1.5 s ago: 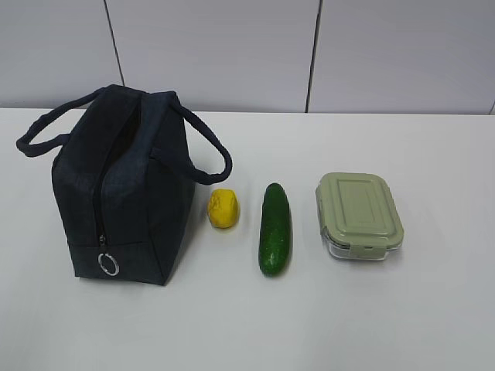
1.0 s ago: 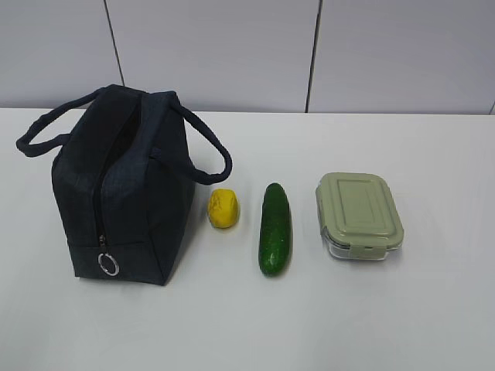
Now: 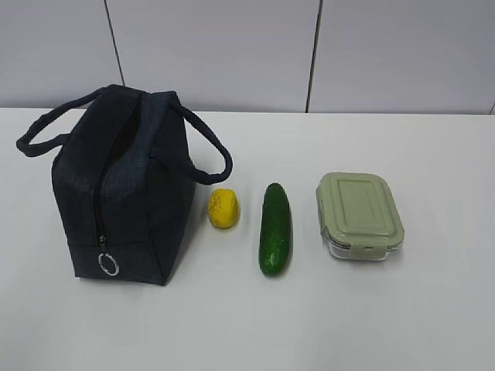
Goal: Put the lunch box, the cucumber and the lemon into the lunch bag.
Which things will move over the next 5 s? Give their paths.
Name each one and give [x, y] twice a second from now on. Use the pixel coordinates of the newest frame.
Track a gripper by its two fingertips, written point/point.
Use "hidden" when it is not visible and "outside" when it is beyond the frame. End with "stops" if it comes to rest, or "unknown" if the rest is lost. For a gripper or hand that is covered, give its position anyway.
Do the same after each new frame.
robot's right gripper: outside outside outside [484, 246]/outside [403, 234]/[423, 239] [428, 172]/[439, 187] [412, 191]/[423, 205] [410, 181]/[423, 196] [410, 179]/[424, 195] [399, 204]/[413, 222] [381, 208]/[395, 227]

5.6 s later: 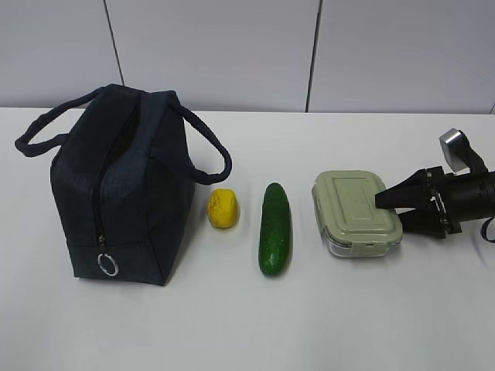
lunch box with green lid: [357, 213] [357, 213] [357, 213] [347, 212] [344, 212] [342, 212] [338, 214] [334, 216] stops
robot's left gripper: outside outside outside outside outside outside outside outside outside [13, 113]/[30, 112] [73, 100]/[89, 97]
robot's right gripper: [377, 205]/[389, 224] [376, 205]/[389, 223] [376, 201]/[389, 219] [354, 199]/[368, 214] [351, 208]/[364, 225] [349, 208]/[360, 226] [351, 210]/[359, 225] stops

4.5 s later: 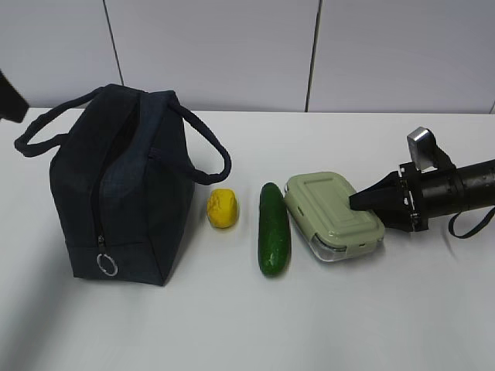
dark navy lunch bag: [124, 185] [124, 185] [124, 185] [123, 185] [117, 185] [113, 186] [115, 184] [122, 181] [129, 178] stops
robot's left gripper: [7, 114]/[25, 113] [73, 99]/[89, 97] [84, 110]/[103, 110] [57, 126]/[78, 128] [56, 150]/[77, 152] [64, 157]/[67, 157] [52, 114]/[54, 114] [99, 124]/[101, 124] [101, 127]/[103, 128] stops
robot's right gripper: [351, 210]/[358, 222] [351, 210]/[357, 222] [351, 209]/[357, 222] [351, 209]/[357, 222] [351, 209]/[357, 222] [351, 209]/[357, 222] [351, 209]/[357, 222] [351, 209]/[357, 222] [351, 208]/[357, 221] [356, 197]/[365, 209] [356, 197]/[364, 208]

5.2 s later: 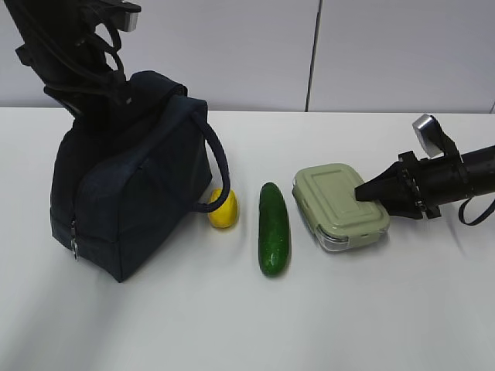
dark navy lunch bag: [130, 178] [130, 178] [130, 178] [130, 178] [130, 178] [130, 178] [133, 178] [136, 179] [144, 177] [147, 163] [144, 153]
lunch box with green lid: [340, 206] [340, 204] [337, 201] [333, 193] [328, 170] [318, 145] [288, 132] [252, 111] [235, 108] [232, 118] [233, 129]
robot's left gripper: [101, 127]/[102, 128] [101, 127]/[102, 128] [101, 127]/[102, 128] [101, 127]/[102, 128] [101, 127]/[102, 128] [102, 127]/[103, 128] [111, 130]/[112, 131] [122, 133]/[123, 133] [138, 133]/[140, 134] [145, 105]/[147, 105] [144, 95]/[146, 95]
robot's right gripper: [356, 197]/[364, 208] [356, 195]/[364, 206] [355, 192]/[364, 204] [349, 184]/[357, 196] [343, 163]/[351, 175] [340, 132]/[348, 144] [308, 124]/[317, 137] [269, 97]/[278, 111] [249, 93]/[260, 107] [252, 104]/[262, 116] [255, 114]/[265, 125]

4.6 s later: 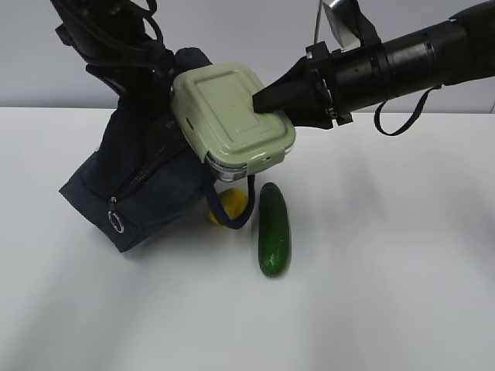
dark navy lunch bag: [147, 157] [143, 151] [140, 145] [147, 147] [152, 150] [156, 155] [160, 169] [165, 179] [166, 182] [162, 179] [147, 173]
lunch box with green lid: [233, 121] [233, 131] [234, 141] [225, 132] [202, 137] [186, 142] [175, 166] [177, 176] [177, 179] [171, 187] [155, 188]
yellow lemon: [228, 206] [230, 206] [231, 206] [222, 207] [218, 208] [220, 208] hidden hidden hidden hidden [238, 178]
robot's left gripper: [147, 105]/[149, 106] [148, 95]/[150, 96] [159, 96]/[160, 97] [168, 98]/[169, 98] [176, 99]/[178, 99] [189, 107]/[190, 107] [193, 116]/[195, 117] [197, 132]/[199, 132] [195, 133]/[197, 133] [180, 127]/[181, 128] [155, 119]/[157, 119]
robot's right gripper: [252, 106]/[263, 118] [255, 115]/[266, 126] [254, 129]/[264, 140] [241, 119]/[251, 132] [215, 118]/[226, 130] [196, 122]/[210, 131] [183, 157]/[197, 165] [186, 165]/[199, 171] [186, 167]/[201, 174] [179, 163]/[194, 173] [190, 125]/[202, 138]

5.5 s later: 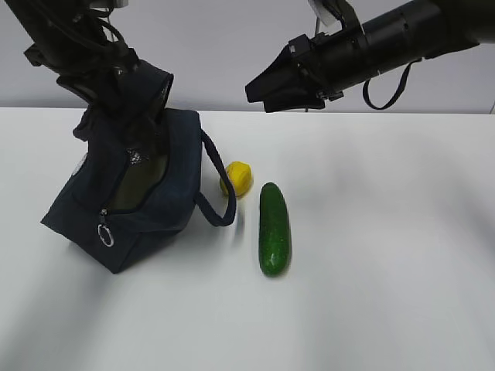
dark navy lunch bag: [128, 172] [120, 164] [122, 160] [122, 159] stops
lunch box with green lid: [132, 184] [121, 182] hidden hidden hidden hidden hidden hidden hidden hidden hidden
green cucumber: [275, 229] [275, 229] [275, 229] [275, 229] [275, 229] [266, 230] [266, 230] [262, 199] [228, 174] [192, 148] [170, 133]
robot's left gripper: [118, 113]/[120, 113] [94, 100]/[95, 100] [93, 98]/[94, 99] [92, 97]/[94, 97] [93, 97]/[94, 97] [93, 97]/[94, 97] [93, 97]/[94, 97] [93, 97]/[94, 97] [90, 97]/[92, 97] [96, 97]/[97, 97] [114, 95]/[116, 95]
robot's right gripper: [244, 97]/[258, 107] [265, 132]/[285, 133] [270, 157]/[295, 155] [253, 201]/[278, 200] [262, 213]/[287, 211] [251, 229]/[276, 229] [252, 229]/[271, 229] [247, 197]/[267, 197] [227, 148]/[247, 151] [171, 111]/[190, 123] [161, 120]/[178, 133]

